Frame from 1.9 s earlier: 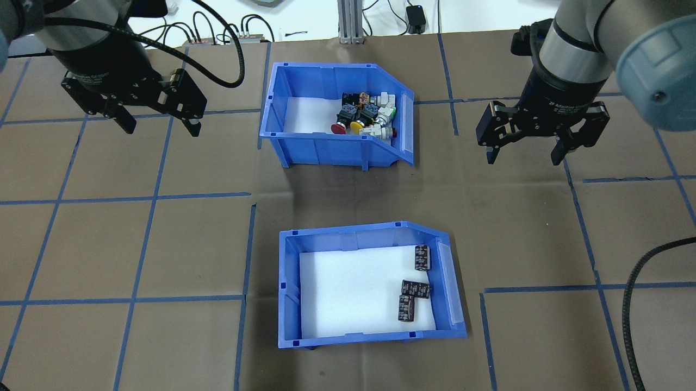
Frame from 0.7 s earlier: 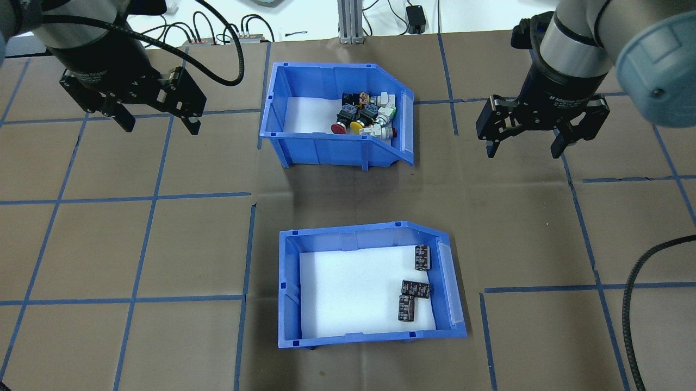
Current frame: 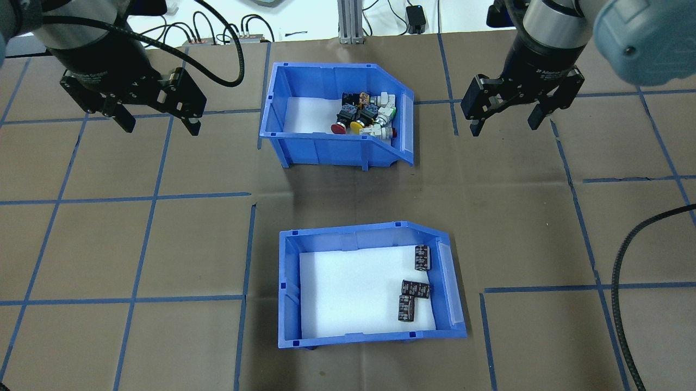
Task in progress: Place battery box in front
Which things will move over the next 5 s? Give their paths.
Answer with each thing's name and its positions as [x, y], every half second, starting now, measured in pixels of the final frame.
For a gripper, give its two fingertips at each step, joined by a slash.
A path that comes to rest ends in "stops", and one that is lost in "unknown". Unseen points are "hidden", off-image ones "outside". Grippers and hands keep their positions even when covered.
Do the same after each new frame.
blue bin with push buttons: [338, 115] [338, 115] [338, 115] [338, 115] [338, 115] [338, 115] [338, 115] [337, 113] [351, 95] [416, 79] [488, 87]
robot's left gripper: [134, 127]/[195, 130] [137, 133]/[197, 135] [147, 161]/[208, 151] [169, 259]/[221, 217] [211, 345]/[240, 284] [267, 373]/[279, 314] [318, 356]/[322, 301] [340, 358]/[343, 304] [342, 357]/[344, 305] [345, 348]/[346, 313] [348, 330]/[348, 330]
robot's right gripper: [475, 132]/[529, 127] [464, 112]/[506, 93] [414, 95]/[443, 66] [354, 105]/[371, 71] [309, 140]/[320, 104] [311, 160]/[320, 125] [317, 161]/[321, 145] [319, 145]/[319, 145] [330, 117]/[330, 117] [395, 100]/[395, 100] [490, 116]/[490, 116]

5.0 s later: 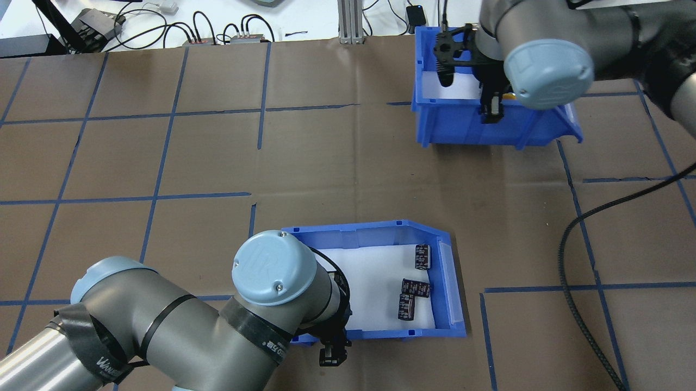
blue bin with push buttons: [495, 88] [544, 122] [555, 143] [549, 161] [546, 185] [544, 191] [541, 195] [524, 210] [495, 229] [462, 241] [439, 244]
blue bin with black batteries: [370, 282] [342, 257] [275, 228] [251, 183] [269, 139] [304, 99] [345, 79] [364, 84] [361, 99] [356, 108] [356, 108]
robot's left gripper: [348, 329]/[348, 329] [320, 305]/[320, 305] [249, 267]/[249, 267] [234, 207]/[234, 207] [259, 142]/[259, 142] [303, 92]/[303, 92] [339, 80]/[338, 78] [364, 94]/[363, 81] [356, 110]/[352, 69] [334, 117]/[330, 74] [267, 134]/[286, 90]
robot's right gripper: [498, 118]/[498, 118] [551, 153]/[551, 153] [559, 177]/[559, 177] [557, 199]/[557, 199] [556, 234]/[556, 234] [555, 237]/[555, 237] [552, 236]/[552, 236] [536, 255]/[536, 255] [494, 275]/[494, 275] [455, 291]/[455, 291] [430, 294]/[430, 294]

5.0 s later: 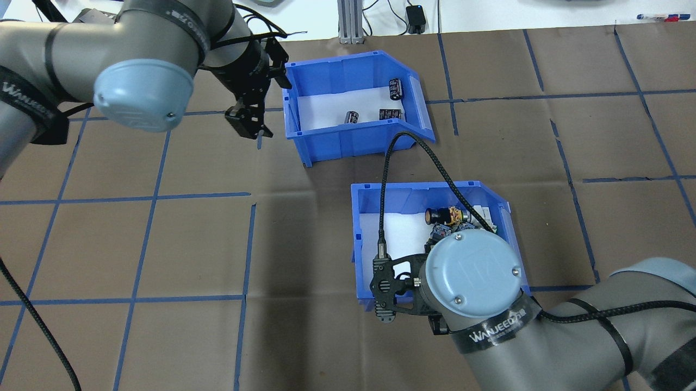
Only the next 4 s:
blue bin with push buttons: [437, 243] [408, 240] [398, 241] [397, 246] stops
robot's left gripper: [259, 137]/[281, 94] [189, 162]/[238, 134] [150, 166]/[207, 157] [134, 178]/[194, 179] [135, 199]/[195, 199] [134, 197]/[195, 198] [133, 198]/[194, 199] [134, 203]/[195, 204] [138, 213]/[198, 213]
robot's right gripper: [427, 293]/[427, 293] [399, 288]/[399, 288] [388, 309]/[386, 274] [385, 317]/[385, 266] [393, 293]/[396, 240] [446, 227]/[466, 179] [486, 151]/[532, 122] [489, 137]/[546, 133] [487, 125]/[546, 128]

